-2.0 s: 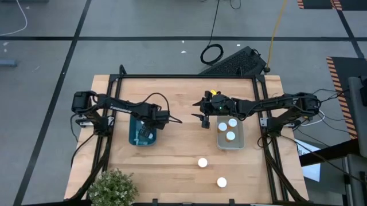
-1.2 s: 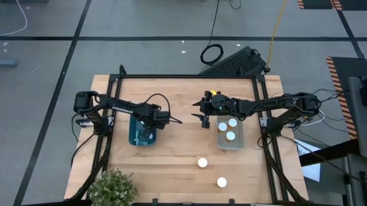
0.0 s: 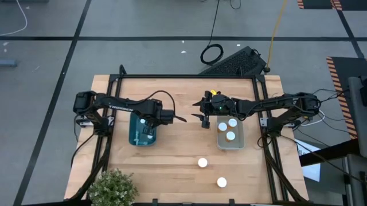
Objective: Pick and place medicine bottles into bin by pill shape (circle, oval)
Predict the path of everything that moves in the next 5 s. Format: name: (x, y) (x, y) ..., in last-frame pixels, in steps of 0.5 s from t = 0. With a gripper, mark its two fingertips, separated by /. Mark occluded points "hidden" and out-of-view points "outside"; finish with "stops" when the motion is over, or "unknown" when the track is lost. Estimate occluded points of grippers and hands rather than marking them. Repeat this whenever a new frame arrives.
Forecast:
blue medicine bottle with white cap: (146, 132) (151, 130) hidden (182, 118) (181, 109) (179, 102) (179, 103) (179, 103) (179, 104) (180, 97) (182, 88)
robot's left gripper: (154, 116)/(153, 120) (155, 115)/(154, 119) (171, 111)/(171, 116) (187, 114)/(187, 119) (186, 103)/(187, 108) (178, 99)/(179, 103) (178, 99)/(178, 104) (178, 101)/(178, 105) (178, 101)/(178, 106) (175, 88)/(177, 97) (163, 78)/(169, 84)
robot's right gripper: (191, 114)/(193, 105) (191, 114)/(192, 105) (187, 120)/(187, 111) (187, 121)/(187, 113) (188, 112)/(189, 104) (179, 109)/(180, 98) (177, 108)/(178, 98) (178, 112)/(178, 103) (178, 108)/(178, 104) (179, 100)/(179, 96) (181, 93)/(182, 90)

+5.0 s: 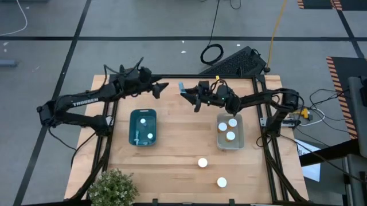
blue medicine bottle with white cap: (182, 88) (188, 86) (190, 89) (188, 94) (192, 101) (194, 101) (192, 101) (192, 101) (192, 101) (193, 101) (192, 98)
robot's left gripper: (163, 78)/(169, 84) (165, 81)/(170, 85) (168, 91)/(171, 94) (171, 95)/(174, 95) (181, 98)/(185, 96) (188, 99)/(193, 97) stops
robot's right gripper: (181, 93)/(182, 90) (189, 92)/(190, 89) (189, 96)/(190, 95) (188, 100)/(189, 99) (193, 107)/(194, 105) (195, 105)/(196, 103) (193, 105)/(194, 103) stops

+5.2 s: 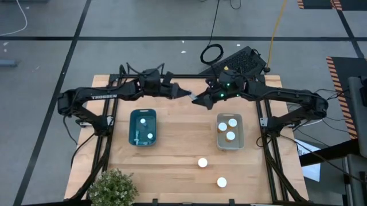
blue medicine bottle with white cap: (192, 96) (189, 70) (186, 63) (184, 58) (185, 59) (186, 61) (188, 65) (192, 71) (198, 86) stops
robot's left gripper: (190, 94)/(191, 94) (186, 69)/(185, 67) (183, 64)/(180, 61) (181, 59)/(178, 56) (183, 61)/(181, 59) (184, 63)/(182, 60) (187, 70)/(184, 66) (188, 75)/(183, 71) (187, 81)/(188, 83) (188, 83)/(191, 92) (197, 86)/(199, 91)
robot's right gripper: (192, 101)/(195, 98) (200, 80)/(200, 74) (195, 71)/(196, 61) (185, 69)/(186, 60) (186, 65)/(187, 59) (185, 65)/(186, 61) (185, 68)/(185, 65) (192, 72)/(191, 69) (198, 87)/(198, 85) stops

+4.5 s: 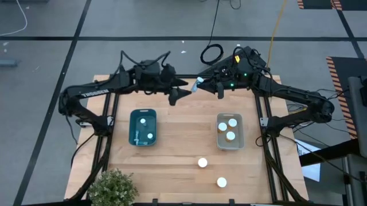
blue medicine bottle with white cap: (197, 85) (197, 84) (197, 84) (197, 83) (198, 83) (198, 81) (199, 77) (199, 76) (198, 78) (199, 79) (200, 93)
robot's left gripper: (188, 83)/(191, 92) (197, 86)/(199, 91) (197, 87)/(199, 90) (197, 87)/(199, 90) (197, 88)/(198, 90) (198, 87)/(199, 90) (200, 83)/(201, 85) (200, 81)/(201, 84) (199, 84)/(200, 87) (195, 91)/(197, 96) (183, 88)/(185, 93)
robot's right gripper: (197, 86)/(197, 84) (197, 86)/(197, 84) (197, 86)/(197, 84) (197, 85)/(197, 83) (197, 85)/(198, 83) (198, 87)/(197, 83) (197, 84)/(197, 80) (197, 81)/(197, 80) (197, 82)/(196, 80) (198, 82)/(198, 80) (200, 96)/(199, 94)

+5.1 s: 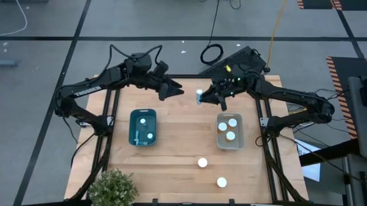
blue medicine bottle with white cap: (200, 97) (200, 98) (201, 101) (201, 102) (201, 102) (201, 102) (201, 102) (189, 100) hidden hidden hidden
robot's left gripper: (182, 87)/(184, 93) (182, 88)/(185, 96) (193, 93)/(197, 102) (198, 95)/(202, 105) (199, 97)/(202, 105) (202, 99)/(203, 104) (202, 100)/(203, 104) (189, 97)/(191, 101) (164, 103)/(167, 106) (150, 114)/(154, 116) (150, 114)/(155, 115)
robot's right gripper: (200, 100)/(199, 98) (200, 100)/(200, 97) (202, 105)/(202, 102) stops

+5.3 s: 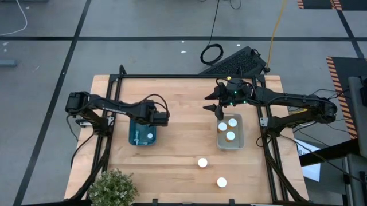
robot's left gripper: (149, 114)/(154, 115) (149, 115)/(154, 116) (149, 115)/(154, 116) (148, 116)/(155, 117) (148, 116)/(156, 117) (145, 116)/(153, 118) (138, 130)/(148, 131) (133, 133)/(142, 134) (134, 133)/(141, 134) stops

